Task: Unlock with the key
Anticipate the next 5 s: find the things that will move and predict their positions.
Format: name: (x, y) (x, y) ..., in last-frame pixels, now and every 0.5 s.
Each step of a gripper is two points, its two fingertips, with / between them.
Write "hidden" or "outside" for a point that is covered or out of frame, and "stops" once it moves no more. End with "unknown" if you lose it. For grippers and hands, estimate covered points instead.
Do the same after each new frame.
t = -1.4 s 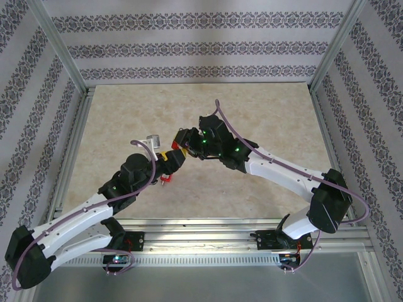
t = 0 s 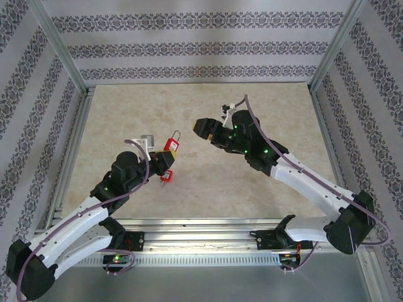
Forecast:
red padlock with key: (172, 144) (179, 148) (183, 150) (183, 151) (184, 151) (189, 154) (198, 162) (207, 171) (212, 175) stops
robot's left gripper: (171, 152)/(174, 152) (178, 154)/(181, 155) (181, 158)/(183, 158) (181, 158)/(184, 159) (182, 159)/(184, 160) (185, 159)/(187, 160) (187, 159)/(190, 160) (201, 174)/(203, 175) (208, 181)/(211, 181) (208, 181)/(211, 181) (202, 177)/(212, 176)
robot's right gripper: (193, 126)/(202, 132) (192, 145)/(199, 144) (191, 144)/(195, 143) (194, 141)/(194, 141) (197, 141)/(198, 141) (216, 130)/(216, 130) (218, 133)/(225, 134) (228, 137)/(240, 139) (230, 139)/(243, 141) stops

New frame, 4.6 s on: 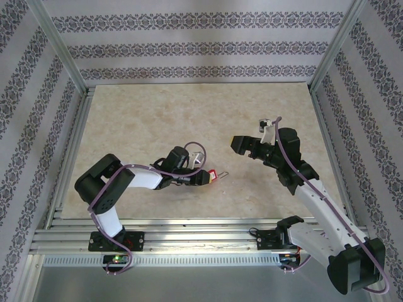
robot's left gripper: (208, 180)/(211, 180) (198, 174)/(210, 173) (202, 161)/(212, 165) (204, 179)/(214, 186) (206, 179)/(213, 185) (210, 179)/(212, 181) (206, 177)/(210, 178) (194, 163)/(207, 168) (124, 130)/(149, 130) (105, 154)/(128, 150) (112, 138)/(134, 135)
robot's right gripper: (231, 139)/(245, 141) (232, 139)/(245, 141) (235, 151)/(249, 153) (239, 161)/(255, 163) (239, 162)/(255, 164) (239, 163)/(255, 165) (239, 163)/(255, 165) (239, 163)/(255, 165) (259, 150)/(282, 153) (263, 151)/(286, 152) (268, 132)/(291, 135)

